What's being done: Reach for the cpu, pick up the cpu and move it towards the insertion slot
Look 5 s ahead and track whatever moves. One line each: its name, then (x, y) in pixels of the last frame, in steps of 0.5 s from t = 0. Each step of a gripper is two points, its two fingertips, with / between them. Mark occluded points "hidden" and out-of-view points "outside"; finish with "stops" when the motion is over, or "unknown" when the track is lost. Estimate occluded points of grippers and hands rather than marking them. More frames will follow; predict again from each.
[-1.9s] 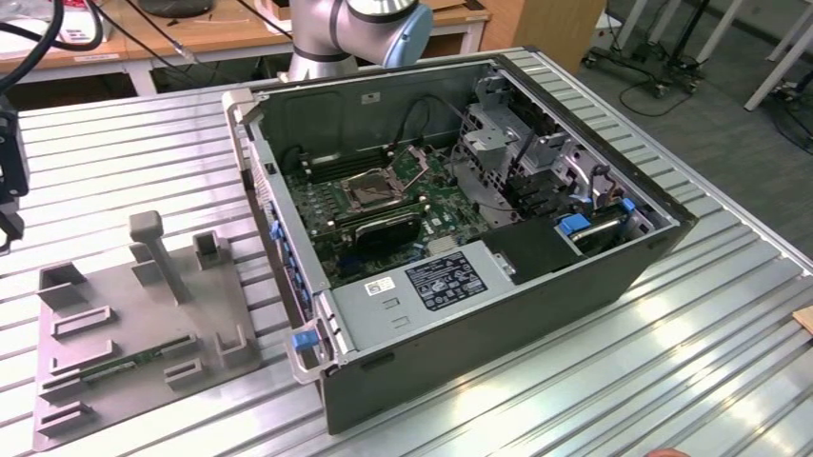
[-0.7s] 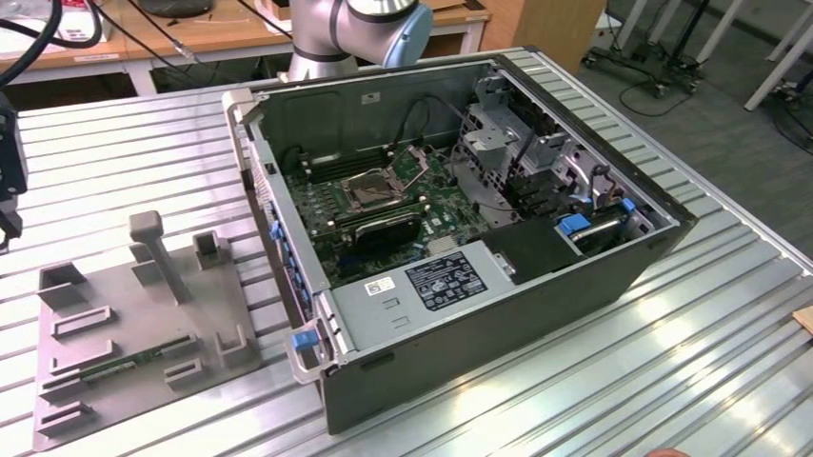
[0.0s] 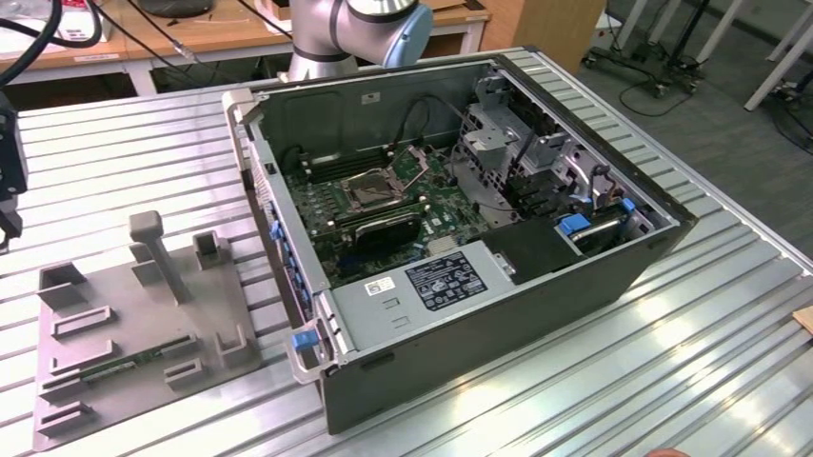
silver square CPU: (0, 244) (0, 243) (0, 242) (0, 242) (0, 241) (0, 240) (0, 239) (1, 238) (5, 237) (11, 235) (20, 233)
black two-finger gripper: (0, 255)/(17, 236) (0, 254)/(18, 235) (0, 254)/(20, 235) (0, 254)/(22, 235) (0, 253)/(26, 234) (0, 252)/(30, 233) (0, 251)/(34, 232) (0, 250)/(38, 231) (0, 248)/(45, 229) (0, 246)/(53, 227) (0, 245)/(61, 226)

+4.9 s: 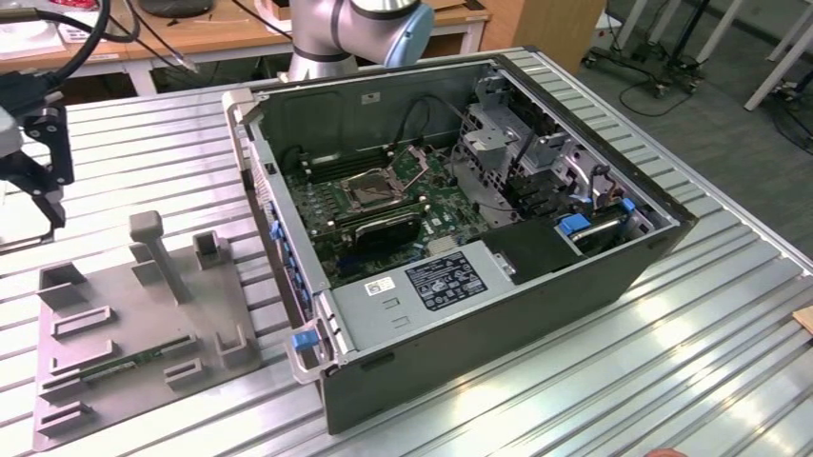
silver square CPU: (18, 234) (27, 232) (36, 230) (45, 227) (55, 225) (60, 223) (64, 222) (67, 222) (67, 222) (72, 221) (77, 219)
black two-finger gripper: (0, 245)/(60, 226) (0, 243)/(68, 224) (4, 241)/(76, 223) (13, 239)/(85, 220) (22, 236)/(94, 218) (28, 235)/(100, 217) (33, 233)/(105, 216) (35, 232)/(107, 216) (36, 232)/(108, 216) (40, 232)/(112, 214) (45, 231)/(116, 213)

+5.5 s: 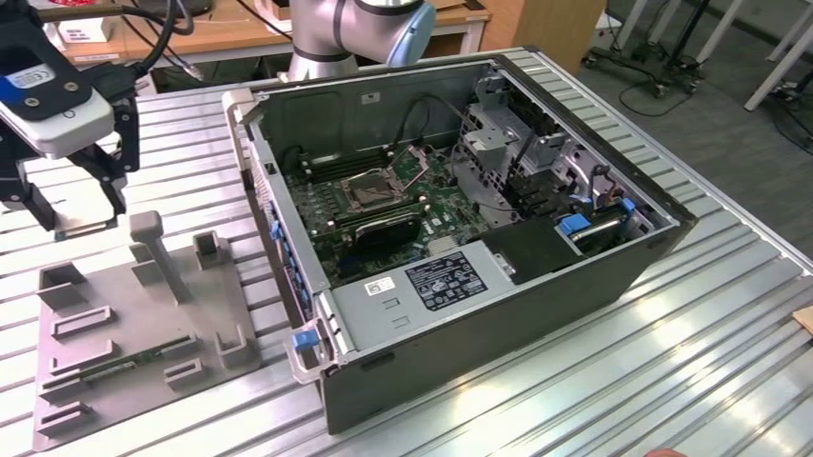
silver square CPU: (83, 218) (82, 218) (83, 217) (85, 216) (90, 215) (95, 214) (97, 214) (100, 213) (103, 212) (106, 211) (111, 210)
black two-finger gripper: (51, 230)/(121, 212) (50, 228)/(121, 211) (51, 227)/(122, 210) (53, 226)/(124, 209) (58, 225)/(129, 209) (63, 225)/(133, 208) (65, 224)/(135, 207) (68, 223)/(137, 207) (71, 223)/(140, 206) (74, 222)/(143, 205) (79, 220)/(147, 205)

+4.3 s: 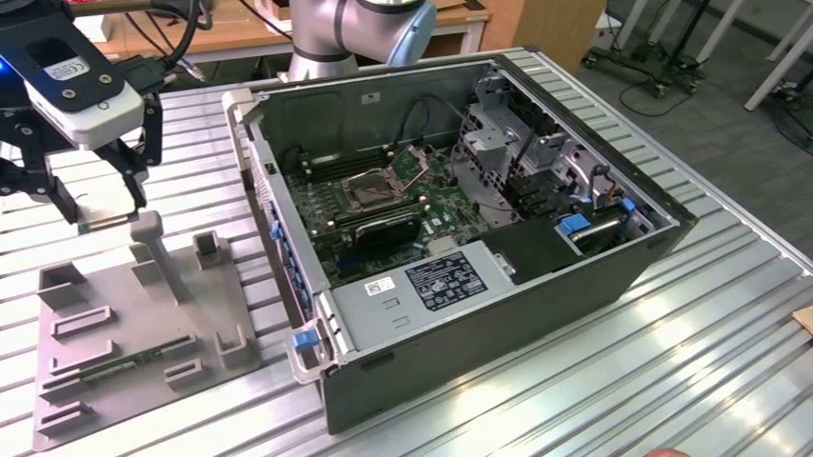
silver square CPU: (104, 212) (109, 211) (115, 209) (123, 207) (131, 204) (137, 203) (144, 202) (150, 200) (156, 199) (163, 197) (170, 194)
black two-finger gripper: (72, 222)/(141, 206) (77, 221)/(145, 205) (83, 219)/(150, 204) (93, 217)/(159, 202) (100, 216)/(165, 201) (107, 215)/(171, 199) (113, 213)/(176, 198) (120, 212)/(182, 196) (127, 210)/(188, 195) (134, 209)/(194, 193) (141, 207)/(201, 192)

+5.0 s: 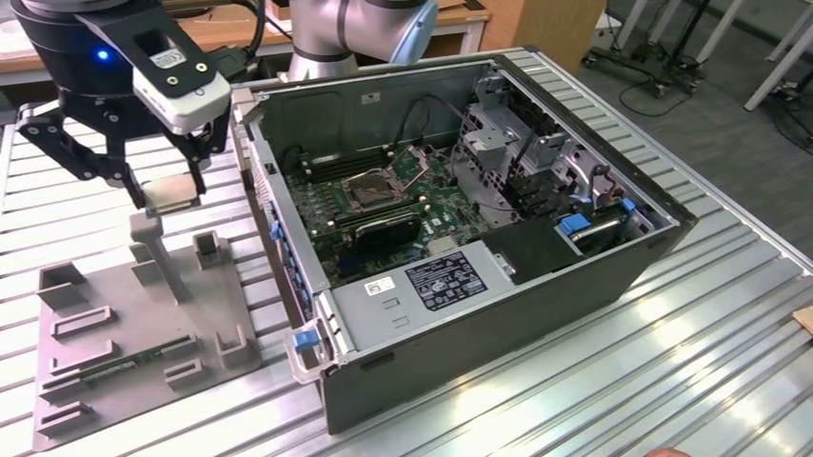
silver square CPU: (170, 194) (177, 193) (184, 191) (191, 190) (198, 188) (206, 187) (213, 185) (218, 184) (219, 184) (221, 184) (227, 182)
black two-finger gripper: (141, 207)/(201, 192) (148, 205)/(208, 190) (156, 204)/(214, 189) (163, 202)/(221, 187) (170, 200)/(228, 186) (178, 198)/(236, 184) (185, 197)/(242, 183) (191, 196)/(247, 182) (192, 196)/(248, 182) (194, 195)/(250, 181) (200, 194)/(256, 180)

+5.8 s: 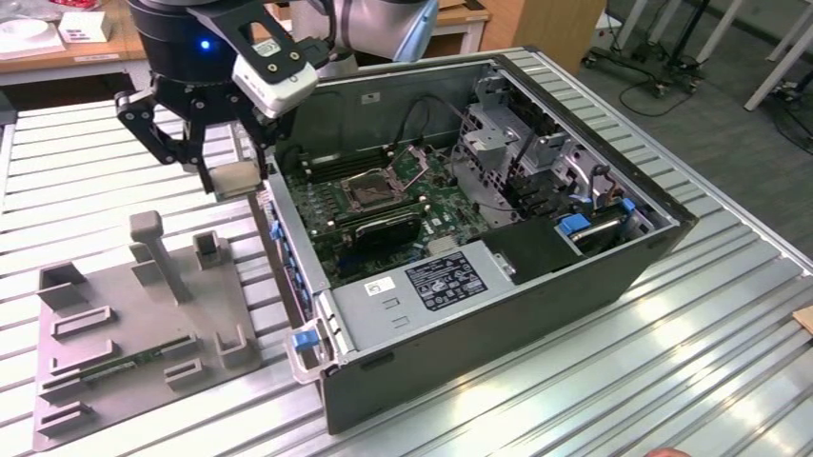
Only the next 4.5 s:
silver square CPU: (236, 180) (243, 178) (249, 176) (255, 175) (262, 174) (268, 172) (274, 171) (280, 170) (285, 169) (288, 168)
black two-finger gripper: (210, 192)/(264, 178) (217, 190)/(271, 176) (224, 189)/(277, 175) (230, 187)/(283, 173) (236, 185)/(289, 171) (243, 184)/(295, 170) (248, 183)/(300, 169) (254, 181)/(306, 167) (260, 180)/(310, 166) (263, 179)/(313, 165)

